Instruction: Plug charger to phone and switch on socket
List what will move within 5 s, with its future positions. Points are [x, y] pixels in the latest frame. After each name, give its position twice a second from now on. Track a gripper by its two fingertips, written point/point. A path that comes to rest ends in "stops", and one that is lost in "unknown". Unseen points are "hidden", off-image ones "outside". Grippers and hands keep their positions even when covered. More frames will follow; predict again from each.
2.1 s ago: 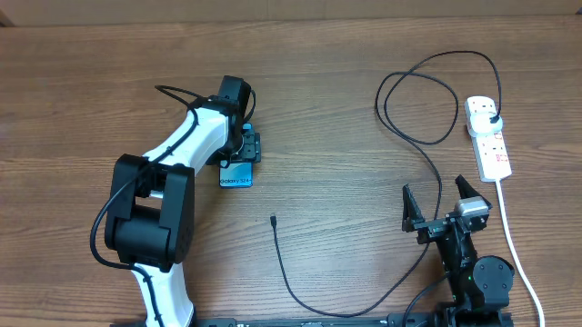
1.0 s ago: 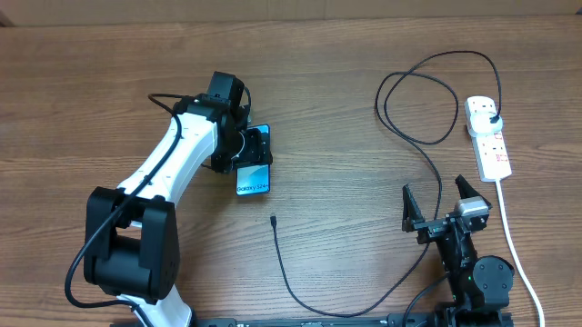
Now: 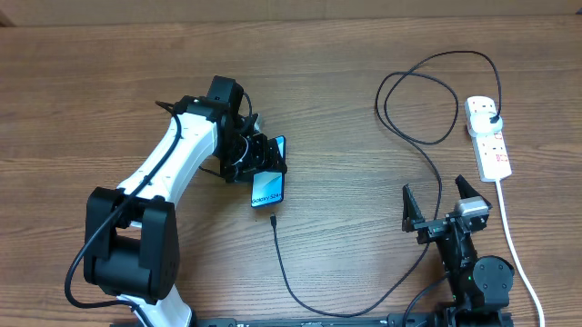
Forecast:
blue-screen Galaxy smartphone: [268, 172] [269, 170] [269, 170] [269, 169] [269, 169] [270, 168] [270, 167] [272, 166] [274, 162] [273, 155] [274, 152]
robot's left gripper: [257, 178]/[284, 170] [258, 176]/[284, 168] [258, 176]/[285, 168] [258, 175]/[285, 168] [258, 175]/[285, 167] [258, 174]/[285, 167] [258, 173]/[285, 166] [259, 172]/[285, 165] [265, 168]/[290, 161] [262, 161]/[285, 150] [266, 160]/[288, 149]
robot's right gripper: [408, 188]/[457, 178] [408, 188]/[457, 178] [408, 188]/[457, 178] [408, 188]/[456, 178] [408, 188]/[456, 178] [405, 192]/[452, 180] [424, 183]/[475, 173] [388, 143]/[425, 136] [336, 159]/[358, 159] [296, 166]/[327, 168] [278, 169]/[302, 172]

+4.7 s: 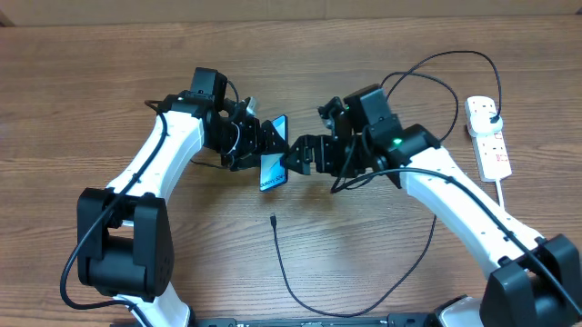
blue-screen Galaxy smartphone: [274, 153] [275, 152] [276, 150] [278, 146] [277, 130] [304, 101] [290, 108] [272, 88] [271, 80] [270, 73] [269, 72]
robot's left gripper: [264, 160]/[287, 149] [266, 159]/[288, 148] [266, 158]/[288, 146] [265, 157]/[290, 144] [282, 121]/[290, 116] [269, 105]/[268, 103] [279, 103]/[283, 97] [281, 82]/[282, 76] [280, 64]/[280, 58] stops
robot's right gripper: [284, 163]/[316, 165] [273, 167]/[293, 170] [278, 164]/[283, 165] [282, 165]/[282, 165] [284, 144]/[284, 144] [314, 118]/[314, 118] [300, 126]/[300, 126] [283, 106]/[283, 106] [282, 96]/[282, 96] stops

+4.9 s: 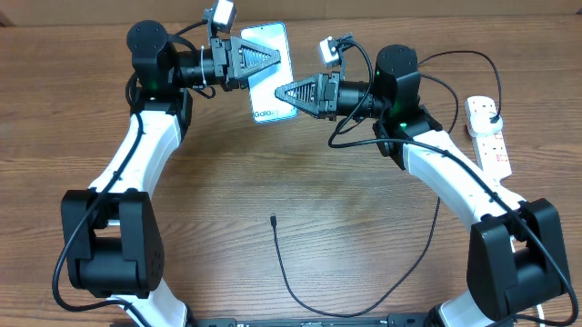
blue-screen Galaxy smartphone: [269, 73] [269, 72] [272, 84] [277, 126] [277, 179] [282, 195] [288, 206] [290, 216] [292, 222] [298, 220] [303, 217]
robot's left gripper: [280, 63]/[280, 58] [280, 63]/[280, 60] [285, 72]/[285, 72] [285, 123]/[285, 123] [286, 177]/[286, 177] [294, 191]/[295, 191] [304, 203]/[304, 203] [300, 214]/[301, 214] [302, 221]/[303, 221] [308, 219]/[308, 219] [313, 213]/[313, 213]
robot's right gripper: [281, 93]/[281, 93] [281, 93]/[281, 93] [286, 82]/[290, 89] [321, 86]/[330, 111] [353, 134]/[382, 161] [365, 136]/[396, 162] stops

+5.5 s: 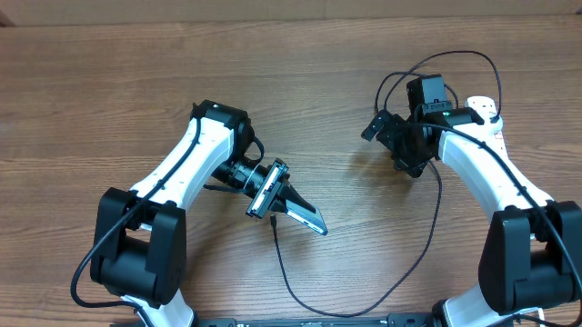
blue-screen Galaxy smartphone: [305, 215] [306, 214] [306, 214] [306, 214] [305, 214] [305, 213] [305, 212] [299, 195] [292, 174] [283, 159] [276, 149]
robot's left gripper: [314, 212]/[314, 212] [314, 212]/[314, 211] [314, 211]/[314, 211] [314, 211]/[314, 211] [314, 210]/[314, 210] [314, 210]/[315, 209] [314, 209]/[315, 209] [301, 203]/[302, 203] [298, 168]/[298, 168] [292, 150]/[292, 150] [285, 141]/[285, 141]

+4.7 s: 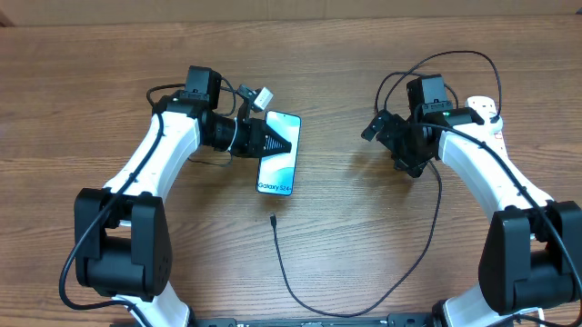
blue-screen Galaxy smartphone: [278, 153] [275, 145] [276, 139] [275, 160] [266, 166] [267, 167] [267, 169] [266, 172] [269, 180] [276, 193] [276, 192]
robot's left gripper: [289, 147]/[290, 147] [283, 138]/[283, 138] [286, 132]/[287, 132] [289, 158]/[289, 158] [277, 159]/[277, 159] [277, 159]/[277, 159] [277, 161]/[277, 161] [276, 163]/[276, 163] [277, 179]/[277, 179] [287, 189]/[287, 188] [288, 186]/[288, 186]

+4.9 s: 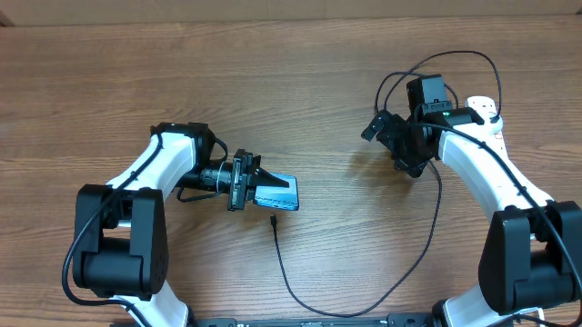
blue-screen Galaxy smartphone: [276, 191] [280, 197] [288, 204] [287, 202] [279, 193] [272, 185] [272, 171] [280, 169] stops
robot's left gripper: [288, 186]/[288, 186] [294, 194]/[294, 194] [303, 203]/[303, 202] [301, 206]/[301, 206] [288, 192]/[288, 192] [270, 178]/[271, 178] [276, 158]/[277, 158] [293, 161]/[293, 161] [293, 169]/[293, 169] stops

